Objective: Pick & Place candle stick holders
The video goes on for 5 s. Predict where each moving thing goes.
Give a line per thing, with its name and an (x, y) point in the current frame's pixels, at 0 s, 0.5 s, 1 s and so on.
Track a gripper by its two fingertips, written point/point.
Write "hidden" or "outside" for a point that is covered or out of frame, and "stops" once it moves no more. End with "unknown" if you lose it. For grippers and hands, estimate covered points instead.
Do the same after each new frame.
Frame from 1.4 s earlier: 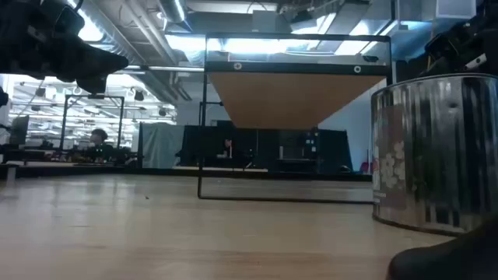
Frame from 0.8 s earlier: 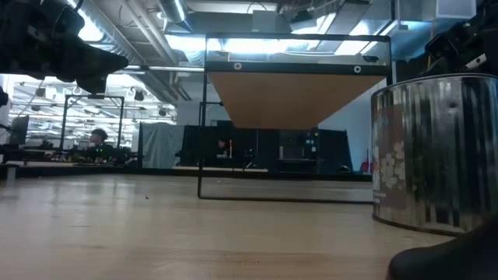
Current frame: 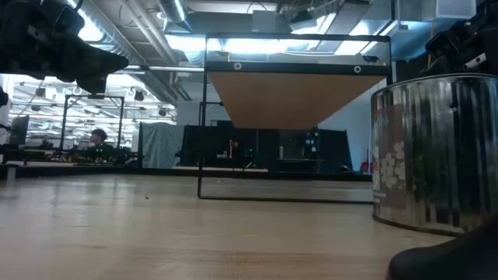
robot's left gripper: (126, 64)/(125, 64) (126, 64)/(125, 64) (126, 64)/(125, 64) (126, 27)/(126, 27) outside outside outside outside outside outside outside
robot's right gripper: (387, 80)/(387, 80) (388, 26)/(388, 27) outside outside outside outside/(351, 3) outside/(463, 10) outside outside outside/(491, 62) outside/(491, 58)

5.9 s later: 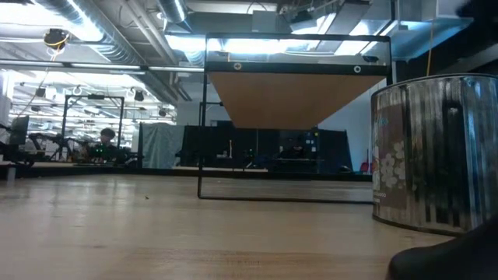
robot's right gripper: outside outside outside outside outside outside outside outside outside outside (334, 6)/(327, 23)

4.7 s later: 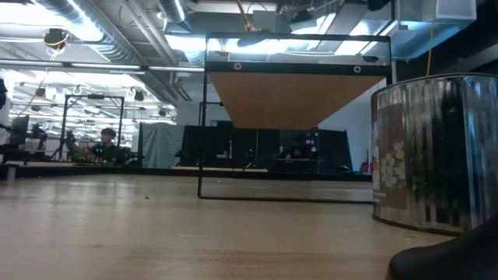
gold candlestick holder with dark round base: (246, 19) (248, 32) (268, 40) (274, 30) (279, 33) (284, 36) (284, 40) (287, 38) (307, 22) (312, 33) (312, 41)
robot's left gripper: outside (245, 15)/(245, 14) (263, 30)/(263, 29) (268, 2)/(268, 1) (277, 8)/(277, 7) (277, 8)/(277, 7) (270, 3)/outside (261, 10)/(258, 1) (257, 4)/outside outside outside
robot's right gripper: outside (321, 30)/(320, 44) (307, 6)/(304, 20) (285, 8)/(282, 24) (272, 6)/(269, 23) (268, 17)/(267, 25) (269, 23)/(269, 25) (271, 31)/(271, 32) outside (301, 18)/(301, 19) (306, 41)/(306, 42)

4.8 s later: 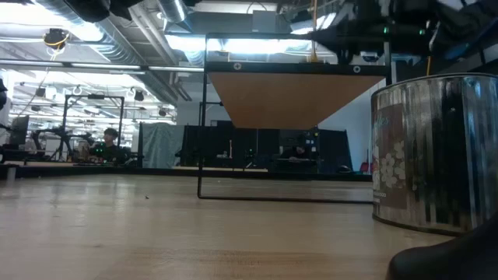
gold candlestick holder with dark round base: (314, 39) (308, 43) (302, 47) (302, 49) (302, 49) (301, 50) (298, 53) (300, 53) stops
robot's right gripper: (305, 29)/(305, 30) (304, 44)/(304, 45) (294, 62)/(294, 62) (295, 65)/(295, 65) (296, 64)/(296, 65) (294, 74)/(294, 74) (292, 74)/(292, 76) (292, 70)/(292, 75) (299, 57)/(298, 70) (330, 17)/(318, 41) outside

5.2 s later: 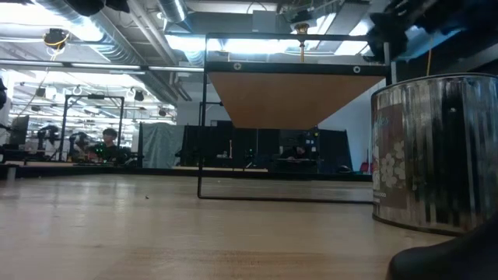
wooden shelf with black metal frame: (297, 113) (297, 113) (297, 113) (297, 113) (297, 113) (298, 113) (305, 114) (311, 115) stops
robot's left gripper: outside outside outside outside outside (250, 10)/outside (301, 98)/(315, 84) (297, 92)/(313, 74) (323, 128)/(345, 116) (368, 113)/(392, 102) (373, 120)/(396, 110)
robot's right gripper: outside/(370, 6) outside outside outside/(468, 129) outside/(439, 125) outside/(430, 126) outside/(433, 126) outside/(434, 135) outside/(430, 125) outside/(423, 121) outside/(420, 135)

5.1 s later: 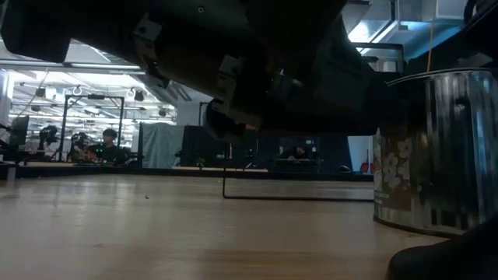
shiny ribbed candle jar with floral label: (446, 152) (476, 149) (476, 149) hidden hidden hidden hidden (317, 6) (320, 43) (321, 64) (321, 64)
robot's left gripper: (375, 120)/(398, 109) (402, 129)/(429, 118) (405, 132)/(433, 121) (397, 94)/(426, 79) outside outside outside outside outside outside outside
robot's right gripper: outside/(416, 147) outside/(393, 164) (494, 154)/(394, 175) outside/(412, 170) outside outside outside outside/(297, 0) (296, 48)/(300, 65) (297, 69)/(302, 85) (297, 70)/(303, 85)

